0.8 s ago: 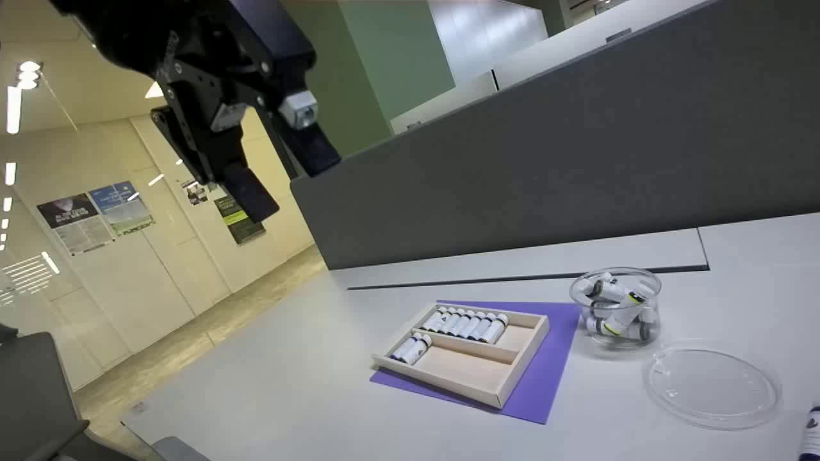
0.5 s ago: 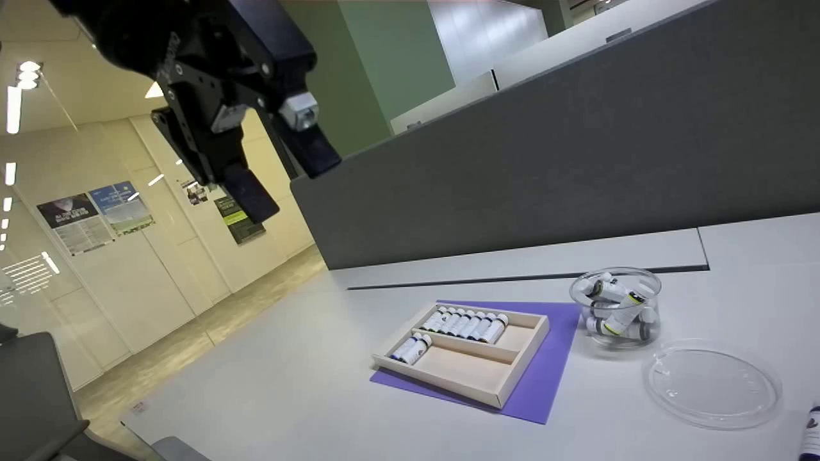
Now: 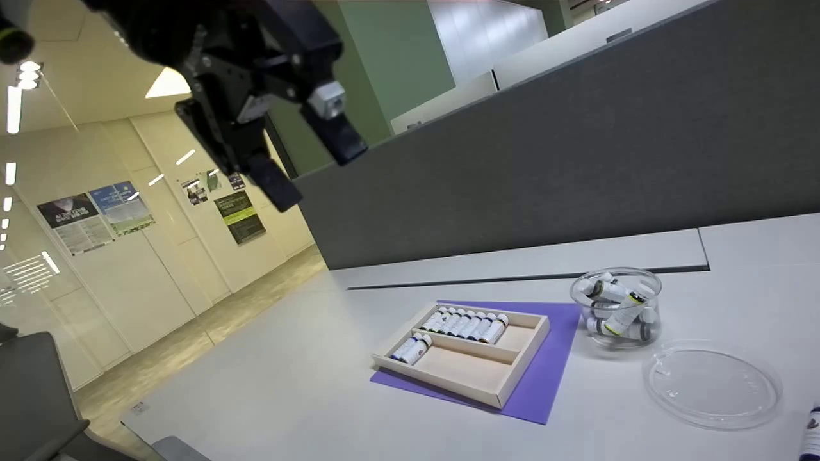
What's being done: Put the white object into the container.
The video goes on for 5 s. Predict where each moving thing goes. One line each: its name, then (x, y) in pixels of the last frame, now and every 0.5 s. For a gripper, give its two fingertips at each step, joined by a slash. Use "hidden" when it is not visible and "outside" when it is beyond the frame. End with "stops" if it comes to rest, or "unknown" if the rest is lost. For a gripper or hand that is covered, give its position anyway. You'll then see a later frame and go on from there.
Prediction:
small white bottle with dark cap: (814, 435) (814, 435) (814, 435) (814, 435) (814, 435) (814, 435) (814, 435) (814, 435) hidden hidden (666, 225)
black two-finger gripper: (290, 205)/(354, 158) (451, 199)/(554, 171) (539, 212)/(665, 192) (586, 219)/(722, 203) (622, 237)/(763, 233) (689, 325)/(806, 332) (746, 406)/(819, 418) (792, 444)/(819, 453) (816, 448)/(819, 453) (771, 380)/(780, 383) (667, 249)/(694, 252)

